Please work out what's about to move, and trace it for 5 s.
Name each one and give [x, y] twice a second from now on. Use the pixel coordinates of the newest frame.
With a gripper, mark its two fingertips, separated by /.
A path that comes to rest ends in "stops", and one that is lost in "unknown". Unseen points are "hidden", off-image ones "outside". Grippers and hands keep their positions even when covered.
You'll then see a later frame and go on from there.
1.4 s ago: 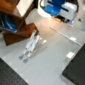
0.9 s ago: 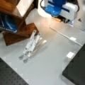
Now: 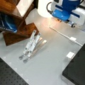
robot gripper: [60, 21]/[73, 27] [62, 32]/[74, 37] [63, 42]/[76, 48] [65, 47]/[78, 53] [66, 49]/[78, 53] [65, 49]/[77, 51] [65, 49]/[76, 50] [65, 51]/[75, 51] [65, 53]/[75, 53] [66, 55]/[75, 55] [66, 57]/[75, 56]

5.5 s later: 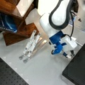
black box lid with white handle: [79, 68] [79, 68] [79, 68] [80, 67] [82, 68] [83, 69] hidden hidden hidden hidden hidden
robot gripper: [67, 57]/[73, 56] [69, 56]/[72, 56] [69, 55]/[72, 54] [70, 53]/[73, 53] [76, 52]/[78, 51] [82, 51]/[83, 50] outside outside outside outside outside

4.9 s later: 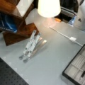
robot gripper: outside outside outside outside outside [83, 28]/[84, 30] [80, 19]/[84, 23] [78, 16]/[84, 20] [77, 15]/[84, 20] [79, 16]/[84, 21] [80, 19]/[84, 23]

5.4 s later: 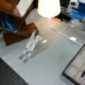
robot gripper: [80, 22]/[84, 25] [80, 24]/[84, 29] [80, 30]/[84, 34] [80, 33]/[84, 37] [80, 34]/[84, 38] [79, 36]/[82, 37] [77, 37]/[79, 38] [75, 39]/[77, 39] [74, 39]/[76, 40] [74, 38]/[76, 39] [75, 36]/[77, 36]

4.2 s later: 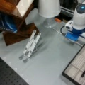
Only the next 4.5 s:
robot gripper: [74, 40]/[75, 40] [75, 37]/[76, 38] [75, 35]/[77, 35] [75, 32]/[78, 33] [73, 27]/[79, 30] [72, 26]/[82, 30] [70, 23]/[83, 27] [64, 22]/[77, 27] [55, 27]/[68, 32] [52, 27]/[65, 33]

